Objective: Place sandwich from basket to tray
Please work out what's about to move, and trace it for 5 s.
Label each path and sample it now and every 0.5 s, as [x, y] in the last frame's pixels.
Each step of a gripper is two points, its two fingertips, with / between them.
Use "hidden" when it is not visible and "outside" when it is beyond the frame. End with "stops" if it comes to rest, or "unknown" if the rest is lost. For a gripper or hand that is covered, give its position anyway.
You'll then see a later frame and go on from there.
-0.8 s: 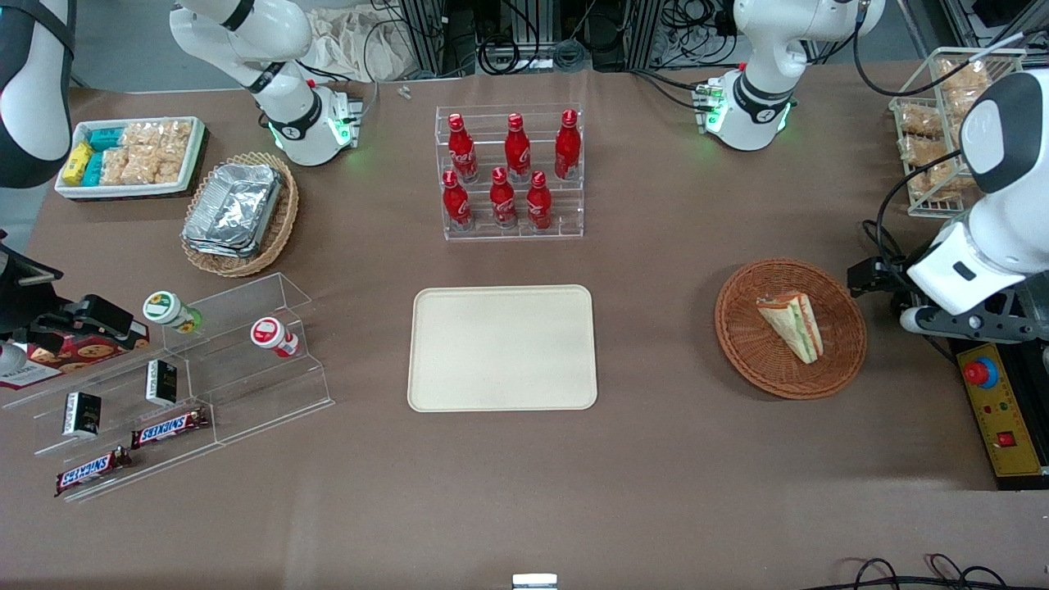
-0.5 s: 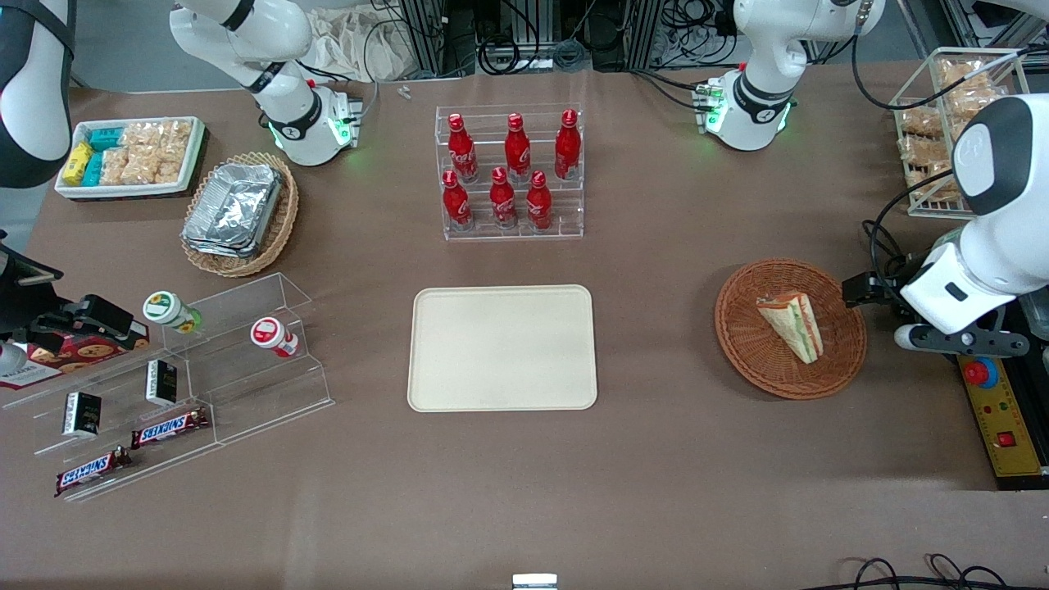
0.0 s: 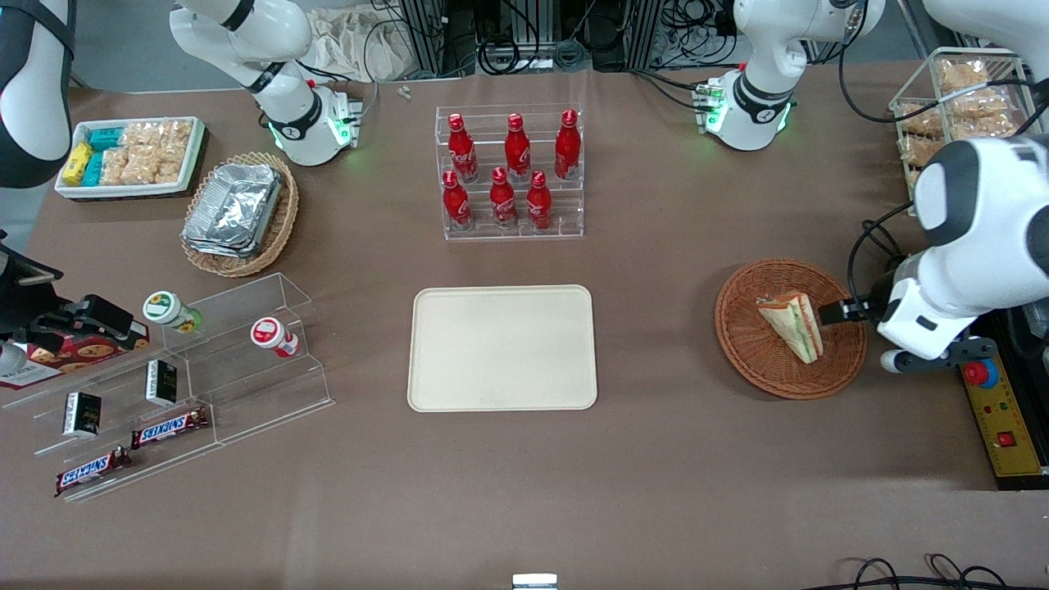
wrapped triangular sandwich: [793, 325] [793, 325] [793, 325] [791, 329] [818, 327] [799, 322] [765, 320] hidden hidden hidden hidden
gripper: [828, 320]/[883, 310] [792, 338]/[831, 317] [782, 332]/[818, 309] [785, 328]/[801, 317] [809, 327]/[816, 322] [858, 305]/[869, 302] [703, 307]/[713, 308] [607, 329]/[615, 330] [578, 331]/[586, 332] [571, 334]/[585, 334] [556, 345]/[600, 344]

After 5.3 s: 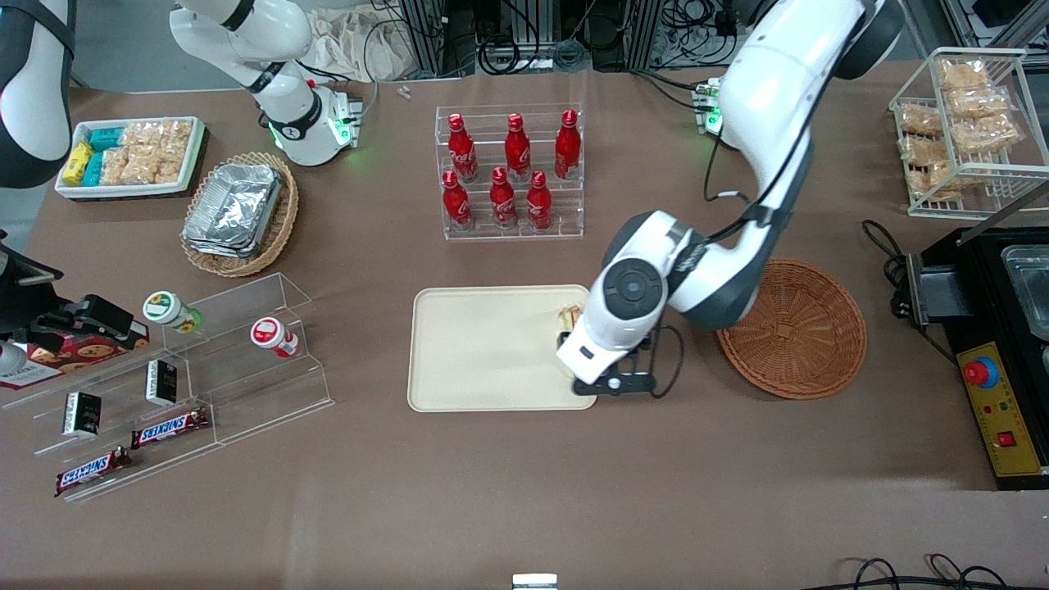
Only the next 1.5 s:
gripper: [575, 356]/[624, 353] [668, 340]/[727, 336] [708, 333]/[769, 326] [744, 340]/[806, 332]

